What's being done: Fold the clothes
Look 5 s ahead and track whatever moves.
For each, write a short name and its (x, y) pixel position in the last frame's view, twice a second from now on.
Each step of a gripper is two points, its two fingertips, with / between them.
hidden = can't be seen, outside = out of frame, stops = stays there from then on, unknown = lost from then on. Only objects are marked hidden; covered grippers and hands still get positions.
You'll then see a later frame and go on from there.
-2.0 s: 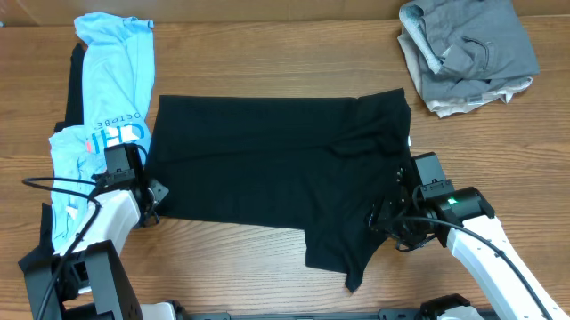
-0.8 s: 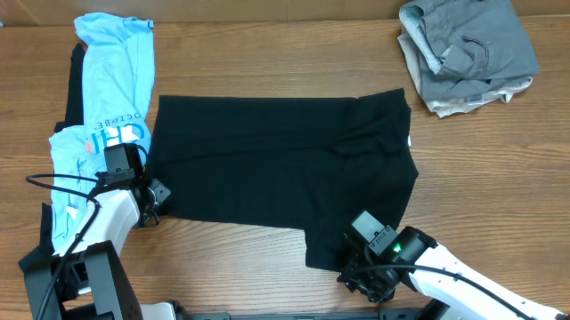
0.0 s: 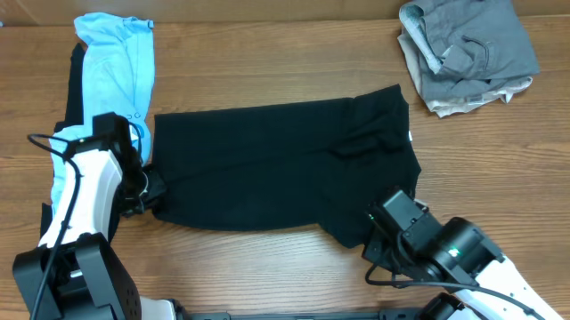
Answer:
black T-shirt: (289, 166) (287, 161) (287, 155) (287, 150) (287, 146) stops
robot's left gripper: (154, 205)/(154, 205) (151, 198)/(151, 198) (145, 167)/(145, 167) (153, 137)/(153, 137) (162, 155)/(162, 155) (160, 148)/(160, 148) (154, 138)/(155, 138) (130, 149)/(168, 129) (142, 133)/(179, 123) (153, 138)/(188, 131) (168, 139)/(172, 138)
robot's right gripper: (378, 251)/(378, 251) (386, 202)/(386, 202) (396, 134)/(396, 134) (383, 129)/(383, 129) (390, 130)/(390, 130) (396, 129)/(396, 129) (396, 129)/(396, 130) (379, 122)/(419, 132) (374, 118)/(415, 128) (374, 119)/(414, 128) (374, 120)/(410, 128)

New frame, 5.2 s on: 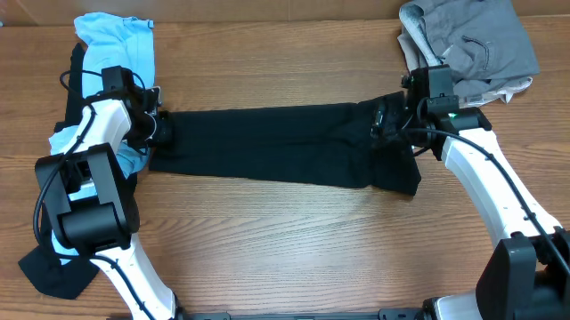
black T-shirt: (287, 145) (278, 146) (292, 146) (302, 147) stops
robot's left gripper: (170, 140)/(171, 140) (153, 136)/(153, 136) (187, 121)/(188, 121) (247, 117)/(253, 118) (251, 129)/(258, 130) (235, 138)/(236, 138) (248, 165)/(248, 165) (251, 169)/(251, 169) (250, 132)/(264, 137) (243, 149)/(266, 157) (246, 158)/(252, 160)
robot's right gripper: (374, 122)/(406, 129) (375, 125)/(380, 127) (371, 125)/(376, 126) (370, 124)/(376, 126) (368, 124)/(379, 127) (365, 124)/(382, 128) (365, 124)/(382, 128) (360, 122)/(386, 129) (362, 126)/(395, 135) stops

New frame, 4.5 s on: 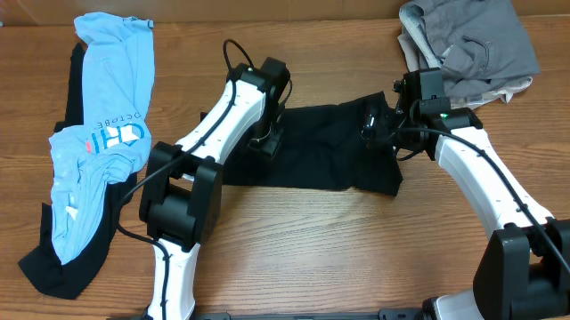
robot's left gripper: (243, 149)/(266, 157) (246, 158)/(252, 160) (242, 152)/(242, 152) (249, 129)/(249, 129) (279, 128)/(279, 128) (269, 131)/(307, 146) (230, 131)/(269, 146) (209, 145)/(247, 152) (199, 151)/(238, 158) (187, 103)/(231, 107) (190, 102)/(235, 105)
robot's right gripper: (363, 126)/(397, 134) (363, 126)/(398, 134) (363, 126)/(398, 134) (363, 126)/(398, 134) (363, 126)/(398, 134) (363, 126)/(398, 135) (363, 126)/(398, 135) (361, 130)/(399, 140) (362, 129)/(400, 138) (366, 133)/(398, 144) (358, 136)/(382, 146)

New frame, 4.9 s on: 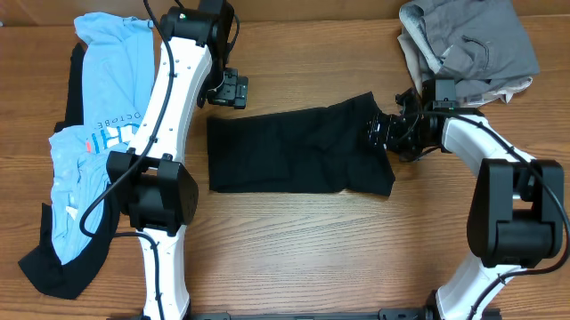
black T-shirt: (303, 149) (319, 148) (336, 147) (331, 148) (292, 152) (256, 157) (285, 143) (320, 136) (340, 134) (340, 134) (334, 132)
robot's left gripper: (190, 102)/(234, 105) (191, 102)/(235, 105) (191, 102)/(235, 105) (190, 100)/(234, 104) (188, 97)/(232, 100) (188, 92)/(232, 94) (146, 73)/(194, 68) (197, 105)/(233, 102) (269, 115)/(270, 115) (274, 124)/(274, 124) (277, 135)/(277, 135)
robot's right gripper: (359, 135)/(387, 147) (355, 144)/(360, 146) (392, 138)/(392, 138) (375, 119)/(376, 119) (285, 137)/(285, 137) (254, 136)/(254, 136) (329, 112)/(329, 112) (376, 105)/(376, 105) (376, 106)/(376, 106) (376, 106)/(376, 106) (374, 101)/(374, 101)

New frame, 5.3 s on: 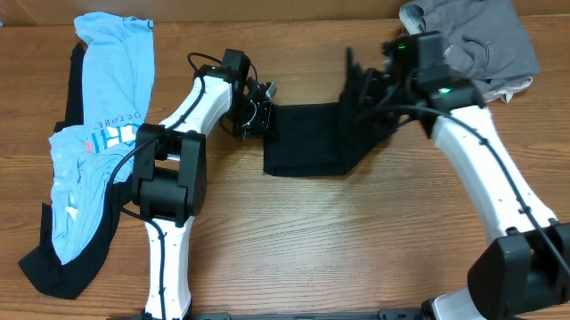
black T-shirt: (329, 131) (315, 140) (306, 145) (305, 144) (305, 143) (300, 143) (294, 148) stops
robot's left gripper: (277, 135)/(277, 135) (276, 136)/(276, 136) (274, 136)/(274, 136) (239, 117)/(245, 116) (214, 83)/(228, 81) stops
robot's right gripper: (345, 96)/(345, 96) (298, 124)/(298, 124) (278, 137)/(283, 139) (302, 116)/(328, 123) (308, 147)/(320, 149) (279, 169)/(280, 169) (261, 172)/(293, 166) (287, 113)/(312, 105) (292, 115)/(305, 108) (299, 108)/(313, 100) (293, 114)/(309, 105)

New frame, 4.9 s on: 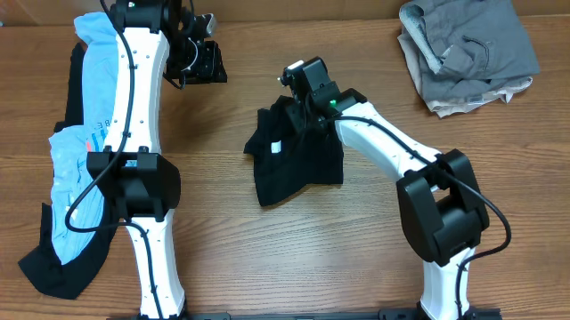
black T-shirt: (296, 148) (295, 149) (294, 150) (293, 150) (287, 150) (287, 151) (289, 150) (310, 132) (318, 127) stops
robot's left gripper: (211, 80)/(225, 78) (211, 80)/(225, 78) (210, 79)/(224, 78) (209, 77)/(224, 75) (205, 76)/(220, 74) (198, 73)/(217, 71) stops
robot's right gripper: (295, 113)/(311, 104) (286, 107)/(303, 97) (289, 105)/(293, 102) (251, 103)/(251, 103) (239, 138)/(265, 124) (288, 171)/(311, 165) (306, 175)/(330, 171) (350, 128)/(381, 125) (337, 112)/(375, 122) (319, 135)/(345, 168) (310, 138)/(325, 174)

